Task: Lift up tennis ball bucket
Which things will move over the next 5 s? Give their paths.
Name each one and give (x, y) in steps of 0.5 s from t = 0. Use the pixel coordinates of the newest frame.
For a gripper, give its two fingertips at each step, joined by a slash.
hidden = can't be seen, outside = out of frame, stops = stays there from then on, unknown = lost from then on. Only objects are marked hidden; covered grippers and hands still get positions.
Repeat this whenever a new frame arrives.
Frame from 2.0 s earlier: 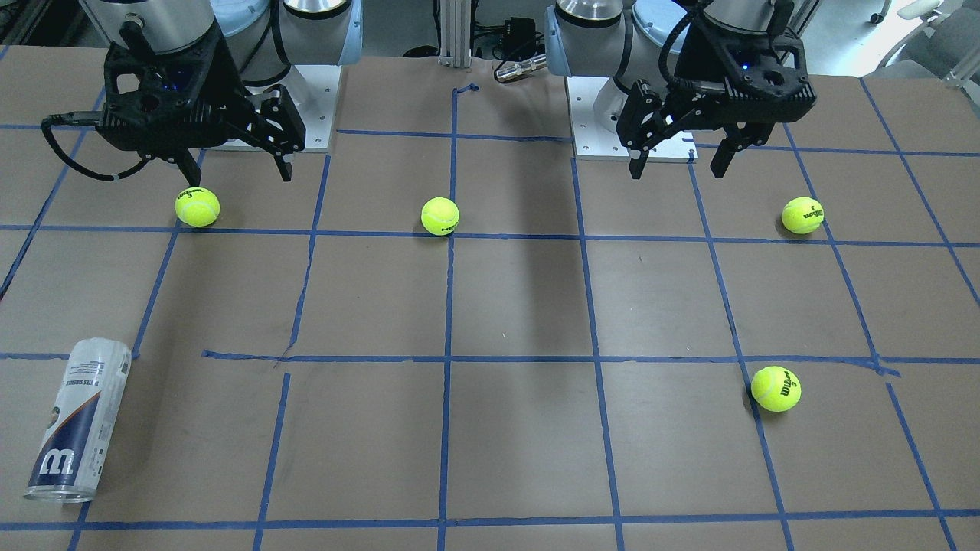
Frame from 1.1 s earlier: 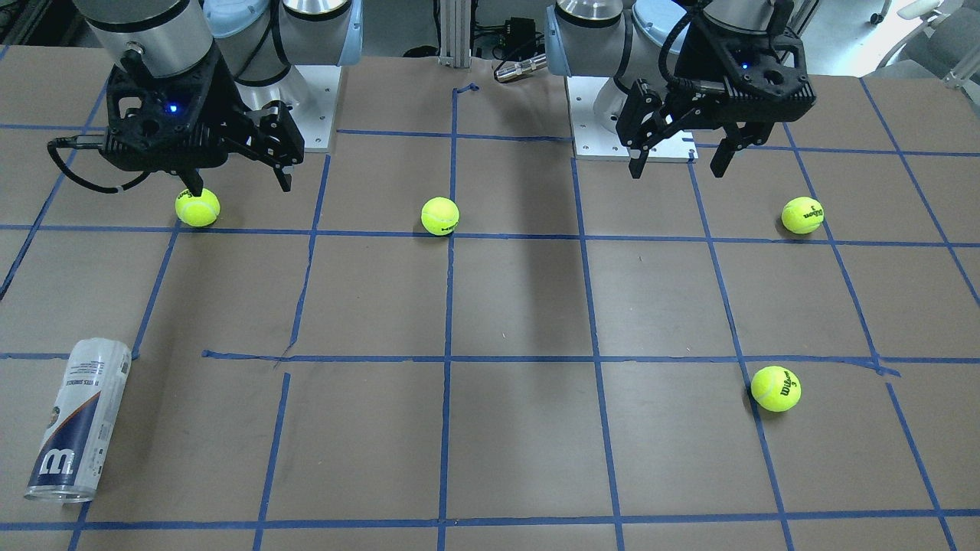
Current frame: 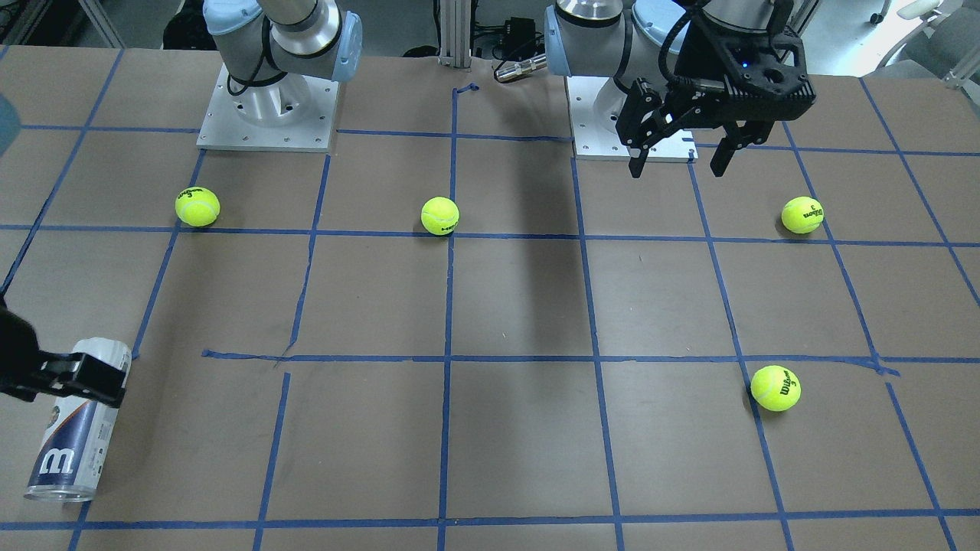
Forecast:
clear tennis ball can with white and blue label: (80, 418) (80, 418) (80, 418) (79, 418) (79, 415) (87, 406) hidden hidden (386, 368) (440, 359) (468, 354)
robot's right gripper: (118, 397)/(40, 391) (64, 470)/outside (85, 491)/(15, 498) (104, 484)/(36, 492) (95, 477)/(38, 484) (109, 466)/(52, 477) (211, 440)/(157, 469) (360, 410)/(322, 454) (456, 361)/(443, 409) (507, 341)/(508, 385) (534, 329)/(544, 369)

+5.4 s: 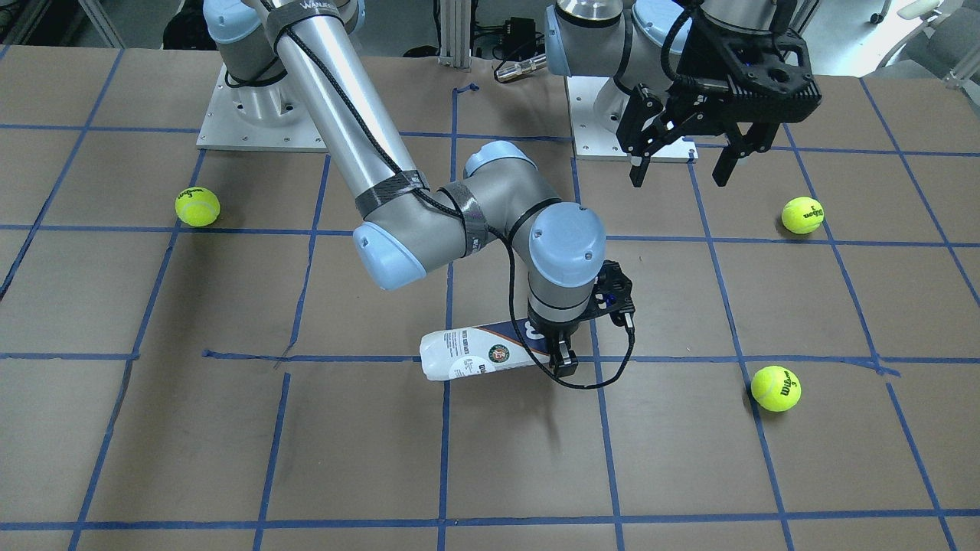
robot's left gripper: (713, 184)/(638, 185) (713, 180)/(637, 180) (717, 167)/(640, 167) (717, 165)/(640, 165) (698, 201)/(627, 202) (664, 240)/(602, 242) (627, 271)/(571, 271) (592, 327)/(542, 320) (573, 339)/(528, 331) (571, 342)/(536, 337) (551, 342)/(540, 340)
robot's right gripper: (543, 322)/(553, 362) (540, 312)/(552, 364) (486, 347)/(488, 407) (381, 356)/(349, 421) (235, 303)/(147, 347) (258, 225)/(166, 246) (280, 204)/(192, 216) (276, 204)/(194, 204) (271, 205)/(188, 204) (265, 205)/(179, 207) (264, 207)/(178, 210)

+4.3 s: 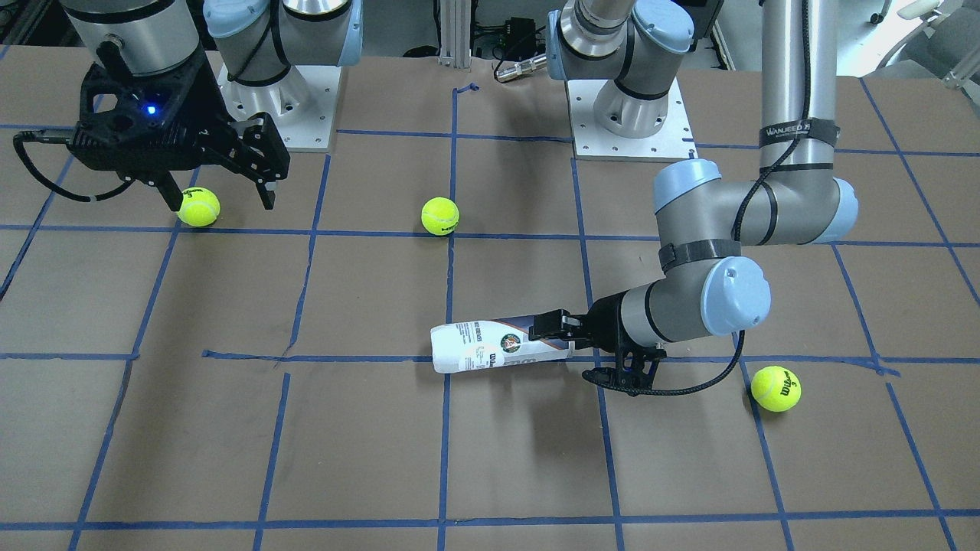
clear tennis ball can with white and blue label: (502, 343) (492, 342) (492, 345) (514, 358) (535, 370) (545, 383) (553, 396) (550, 406) stops
robot's left gripper: (574, 341)/(530, 333) (555, 342)/(541, 340) (546, 344)/(539, 343) (547, 346)/(542, 346) (551, 345)/(548, 345) (558, 355)/(554, 356) (541, 363)/(536, 363) (530, 378)/(525, 377) (530, 381)/(520, 381) (563, 352)/(494, 345) (597, 209)/(517, 200)
robot's right gripper: (268, 205)/(183, 206) (264, 206)/(178, 209) (264, 207)/(177, 211) (263, 207)/(176, 212) (259, 211)/(171, 216) (256, 213)/(168, 218) (243, 214)/(152, 219) stops

